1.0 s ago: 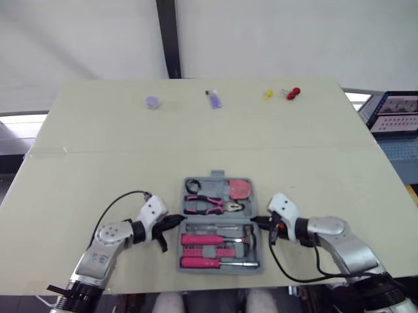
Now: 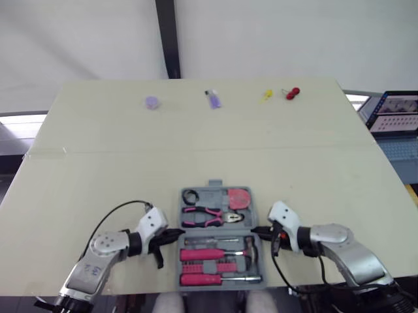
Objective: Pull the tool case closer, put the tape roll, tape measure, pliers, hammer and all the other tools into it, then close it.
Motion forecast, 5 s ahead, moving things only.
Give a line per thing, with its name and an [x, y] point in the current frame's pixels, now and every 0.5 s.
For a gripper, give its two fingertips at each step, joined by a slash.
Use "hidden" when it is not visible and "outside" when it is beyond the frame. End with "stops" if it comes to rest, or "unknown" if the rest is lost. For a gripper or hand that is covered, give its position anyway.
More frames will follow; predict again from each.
grey plastic tool case: [220, 239] [220, 239] [220, 239] [219, 239] [215, 241] [213, 241] [210, 241] [210, 243] [211, 249] [209, 256] [206, 262]
left gripper: [183, 230]/[185, 232] [170, 230]/[172, 232] [170, 241]/[172, 243] [187, 264]/[189, 267] [187, 264]/[189, 268] [185, 264]/[187, 268] [183, 265]/[185, 268] [186, 261]/[188, 264] [187, 258]/[189, 260] [169, 245]/[174, 251] [131, 215]/[143, 228]
right gripper: [253, 229]/[251, 231] [264, 225]/[261, 231] [263, 216]/[258, 220] [243, 200]/[240, 198] [235, 199]/[231, 197] [236, 200]/[231, 198] [236, 202]/[231, 200] [238, 198]/[234, 207] [240, 203]/[242, 224] [253, 211]/[257, 235] [285, 207]/[281, 229]

